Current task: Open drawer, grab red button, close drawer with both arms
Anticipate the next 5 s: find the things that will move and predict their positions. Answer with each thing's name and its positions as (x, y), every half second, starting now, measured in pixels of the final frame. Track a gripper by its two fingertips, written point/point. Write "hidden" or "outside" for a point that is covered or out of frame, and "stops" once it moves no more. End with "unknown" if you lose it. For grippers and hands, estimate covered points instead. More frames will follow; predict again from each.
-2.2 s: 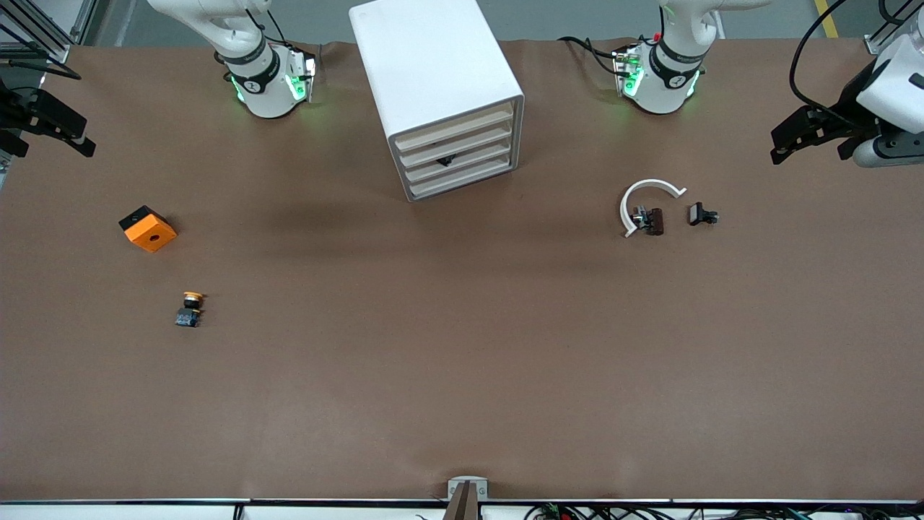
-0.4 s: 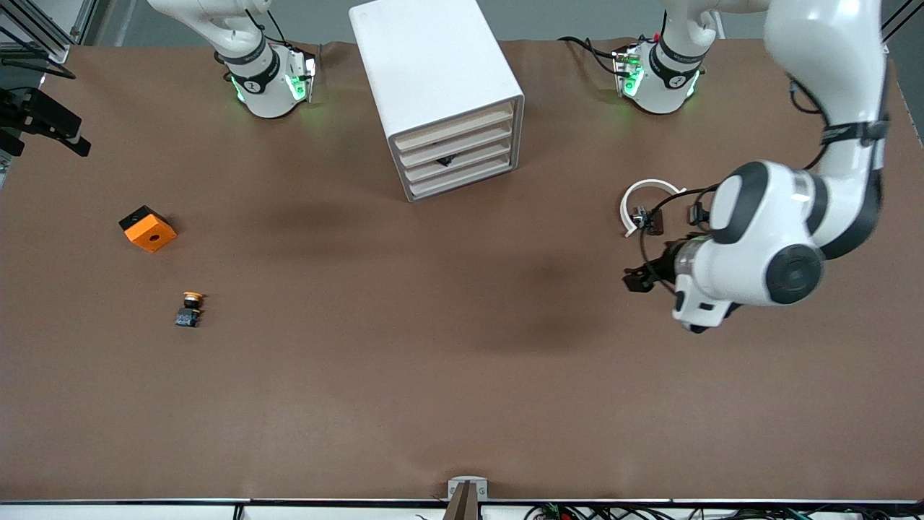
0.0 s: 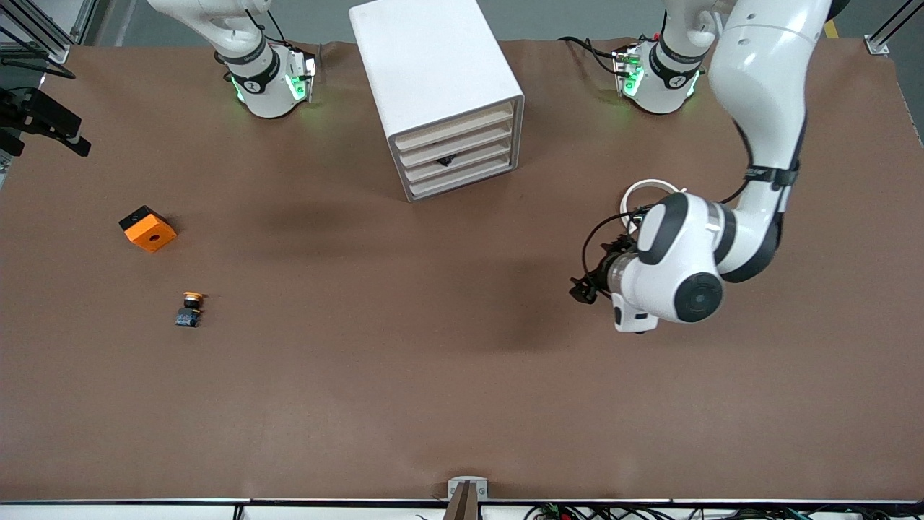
white drawer: (446, 113) (446, 113) (446, 113) (446, 113) (446, 113) (446, 113) (446, 113) (446, 113) (447, 116) (456, 138) (463, 155)
robot's left gripper: (572, 280)/(600, 248) (543, 271)/(555, 231) (521, 234)/(530, 197) (491, 210)/(492, 176) (479, 200)/(476, 173) (471, 171)/(467, 153) (463, 156)/(460, 142) (461, 147)/(460, 141) (462, 149)/(461, 145) (472, 170)/(472, 166) (480, 188)/(480, 184)
robot's right gripper: (24, 151)/(87, 151) (25, 151)/(86, 151) (55, 178)/(113, 177) (77, 192)/(132, 190) (83, 211)/(136, 211) (86, 210)/(139, 214) (97, 208)/(149, 215) (110, 205)/(160, 217) (197, 189)/(245, 209) (290, 166)/(334, 190) (367, 165)/(407, 190)

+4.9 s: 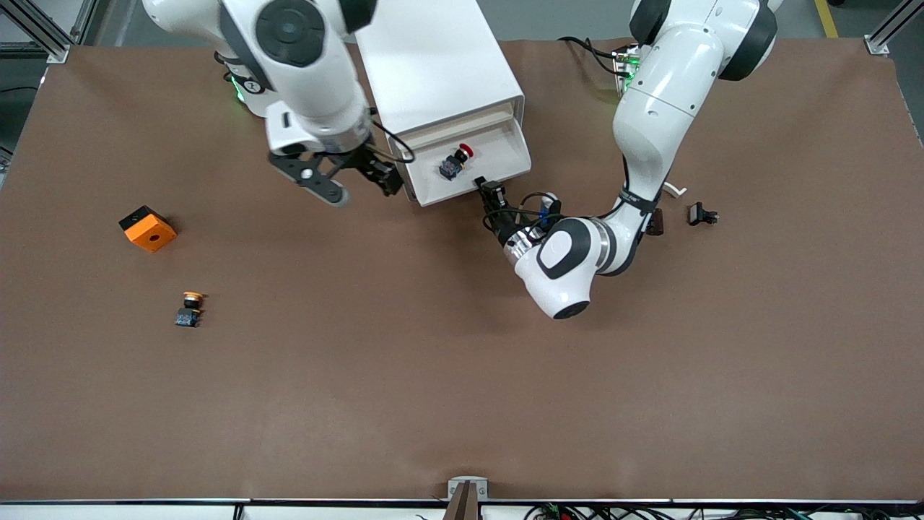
robot's left gripper: (478, 183)/(477, 179) (484, 198)/(484, 192) (501, 240)/(504, 208) (544, 267)/(553, 226) (561, 273)/(575, 230) (591, 291)/(606, 246) (603, 295)/(620, 250) (609, 292)/(627, 248) (607, 289)/(627, 245) (616, 291)/(642, 250) (631, 290)/(661, 251)
robot's right gripper: (347, 165)/(388, 190) (402, 165)/(440, 190) (419, 154)/(456, 179) (443, 159)/(476, 184) (438, 167)/(471, 191) (437, 172)/(469, 196) (438, 173)/(470, 197) (439, 173)/(469, 196) (441, 175)/(467, 195) (445, 179)/(464, 193) (449, 182)/(463, 192)

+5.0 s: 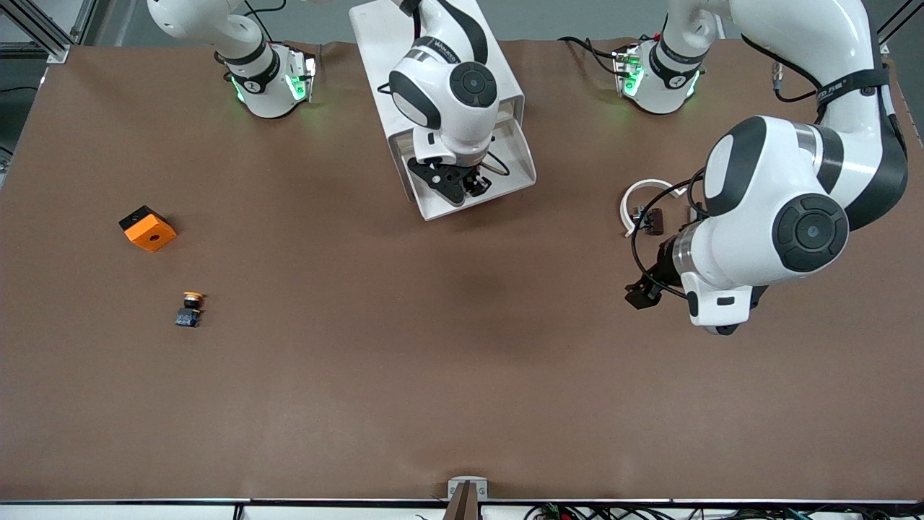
white drawer: (466, 165) (466, 165) (466, 165) (466, 165) (466, 165) (463, 158) (454, 135) (446, 113) stops
red push button: (462, 173) (456, 196) (351, 249) (264, 293) (236, 307) (232, 315) (231, 312) (227, 308) stops
robot's left gripper: (631, 290)/(661, 251) (616, 292)/(658, 267) (566, 294)/(609, 277) (512, 263)/(553, 255) (490, 230)/(529, 220) (474, 208)/(512, 199) (460, 185)/(498, 178) (447, 164)/(484, 156) (446, 163)/(482, 152) (481, 217)/(517, 197) (561, 277)/(589, 246)
robot's right gripper: (449, 182)/(464, 192) (442, 202)/(457, 213) (332, 263)/(351, 270) (240, 310)/(258, 313) (212, 321)/(229, 324) (221, 328)/(237, 330) (223, 326)/(239, 328) (216, 318)/(232, 321) (211, 316)/(227, 319) (201, 313)/(233, 319) (181, 318)/(221, 324)

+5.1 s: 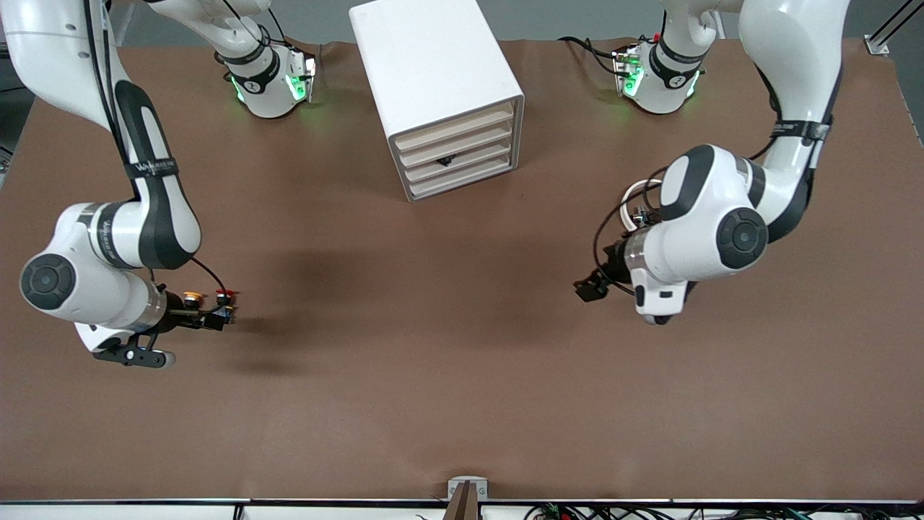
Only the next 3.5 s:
robot's left gripper: (575, 285)/(603, 253) (631, 311)/(669, 286) (727, 307)/(776, 288) (772, 245)/(829, 226) (791, 208)/(854, 199) (792, 180)/(854, 173) (773, 164)/(836, 159) (769, 157)/(831, 152)
robot's right gripper: (177, 320)/(218, 326) (122, 285)/(172, 292) (74, 269)/(130, 271) (56, 236)/(115, 239) (14, 186)/(77, 191) (32, 173)/(92, 177) (44, 152)/(102, 155) (36, 152)/(95, 154)

